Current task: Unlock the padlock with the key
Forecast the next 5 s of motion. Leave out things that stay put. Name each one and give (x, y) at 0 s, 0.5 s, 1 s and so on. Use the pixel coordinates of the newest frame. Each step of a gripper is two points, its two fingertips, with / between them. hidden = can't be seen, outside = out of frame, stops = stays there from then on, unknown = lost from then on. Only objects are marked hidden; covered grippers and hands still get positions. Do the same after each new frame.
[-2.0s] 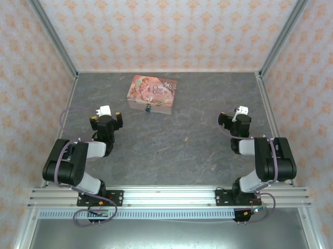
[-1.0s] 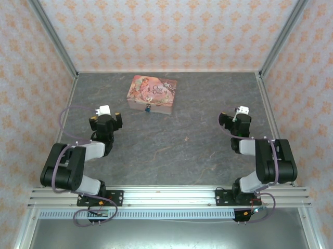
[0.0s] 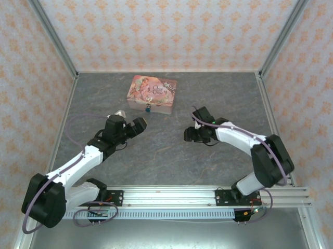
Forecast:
robot's left gripper: (130, 131)/(143, 122) (134, 130)/(147, 123) (133, 130)/(147, 122) (133, 130)/(146, 122) (139, 119)/(149, 111) (154, 117)/(155, 103) (166, 117)/(165, 105) (166, 114)/(165, 106) (166, 112)/(165, 107) (166, 111)/(166, 110) (161, 101)/(161, 101)
robot's right gripper: (187, 137)/(196, 138) (184, 138)/(191, 138) (187, 140)/(190, 140) (187, 139)/(187, 139) (181, 125)/(181, 125) (174, 114)/(174, 114) (168, 116)/(168, 116) (167, 117)/(167, 117) (167, 116)/(167, 116) (168, 116)/(168, 116) (171, 113)/(175, 112)

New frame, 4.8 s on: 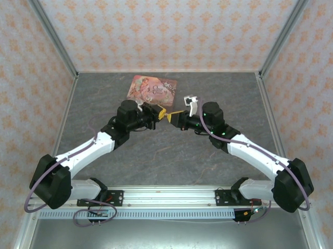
pink illustrated box: (152, 94) (152, 94) (152, 94) (152, 94) (152, 94) (152, 94) (152, 94) (152, 93) (155, 95) (158, 100) (170, 107)
small metal key: (166, 114) hidden hidden (160, 99) (161, 101) (169, 105) hidden hidden hidden hidden hidden
robot's left gripper: (165, 110)/(165, 110) (158, 94)/(158, 94) (160, 91)/(160, 91) (160, 91)/(160, 91) (160, 91)/(160, 91) (148, 93)/(161, 88) (152, 91)/(169, 88) (162, 96)/(177, 95) (166, 93)/(181, 93) (168, 105)/(183, 106) (177, 122)/(191, 124)
robot's right gripper: (168, 116)/(171, 115) (175, 105)/(178, 104) (164, 104)/(166, 103) (161, 102)/(162, 102) (161, 103)/(161, 103) (170, 109)/(170, 109) (190, 112)/(190, 112) (199, 127)/(199, 127) (203, 133)/(203, 133) (205, 135)/(205, 135) (216, 136)/(216, 136)

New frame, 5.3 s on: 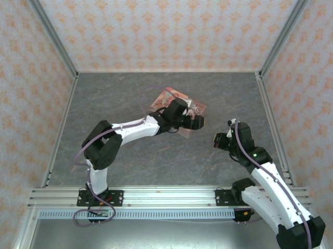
robot's left gripper: (188, 120)/(202, 122) (186, 114)/(201, 117) (159, 118)/(175, 125) (150, 126)/(164, 130) (159, 128)/(170, 132) (164, 126)/(173, 128) (167, 123)/(175, 126) (169, 124)/(175, 126) (169, 125)/(173, 126) (172, 126)/(174, 126) (175, 126)/(178, 125)
robot's right gripper: (217, 137)/(217, 137) (212, 137)/(212, 137) (199, 130)/(199, 130) (188, 115)/(188, 115) (186, 113)/(186, 113) (186, 114)/(186, 114) (185, 113)/(185, 113) (184, 113)/(184, 113) (184, 113)/(184, 113) (189, 114)/(189, 114) (188, 137)/(188, 137)

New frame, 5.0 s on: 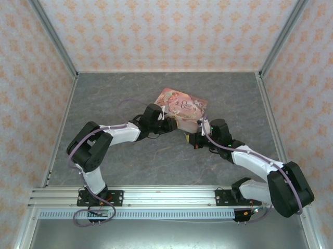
small metal key: (185, 134) (184, 133) (183, 131) (183, 130) (182, 130) (182, 129) (181, 129) (181, 128) hidden hidden hidden
robot's left gripper: (175, 126)/(178, 125) (178, 125)/(180, 124) (178, 126)/(180, 125) (179, 127)/(181, 126) (178, 127)/(180, 126) (178, 127)/(180, 126) (178, 126)/(180, 125) (180, 126)/(182, 125) (179, 127)/(182, 125) (160, 124)/(171, 120) (159, 126)/(171, 127)
robot's right gripper: (188, 137)/(188, 137) (186, 135)/(186, 135) (185, 133)/(185, 133) (184, 132)/(184, 132) (184, 132)/(184, 132) (183, 132)/(183, 132) (183, 130)/(183, 130) (183, 128)/(183, 128) (184, 127)/(184, 127) (186, 121)/(186, 121) (183, 109)/(183, 109)

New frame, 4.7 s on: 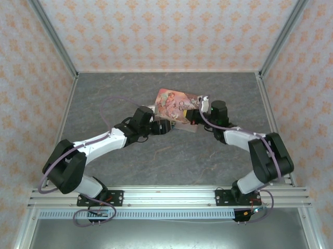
robot's left gripper: (156, 126)/(169, 125) (160, 126)/(172, 128) (163, 127)/(174, 130) (165, 128)/(172, 129) (167, 128)/(172, 129) (168, 129)/(172, 130) (167, 129)/(173, 130) (165, 125)/(173, 126) stops

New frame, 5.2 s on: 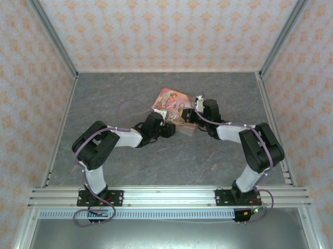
small metal key: hidden hidden hidden hidden hidden hidden hidden (187, 121) (186, 130) (185, 138) (183, 133)
robot's left gripper: (167, 126)/(174, 127) (168, 127)/(174, 128) (169, 128)/(175, 129) (170, 128)/(176, 129) (171, 128)/(177, 129) (172, 128)/(177, 129) (172, 128)/(176, 129) (173, 129)/(176, 128) (176, 129)/(178, 127) (177, 126)/(179, 125) (177, 126)/(180, 125)
robot's right gripper: (181, 113)/(181, 113) (181, 113)/(181, 113) (181, 113)/(181, 113) (181, 113)/(181, 113) (181, 113)/(181, 113) (181, 113)/(181, 113) (181, 114)/(181, 114) (188, 117)/(188, 117) (190, 132)/(190, 132) (187, 140)/(187, 140) (186, 136)/(186, 136)

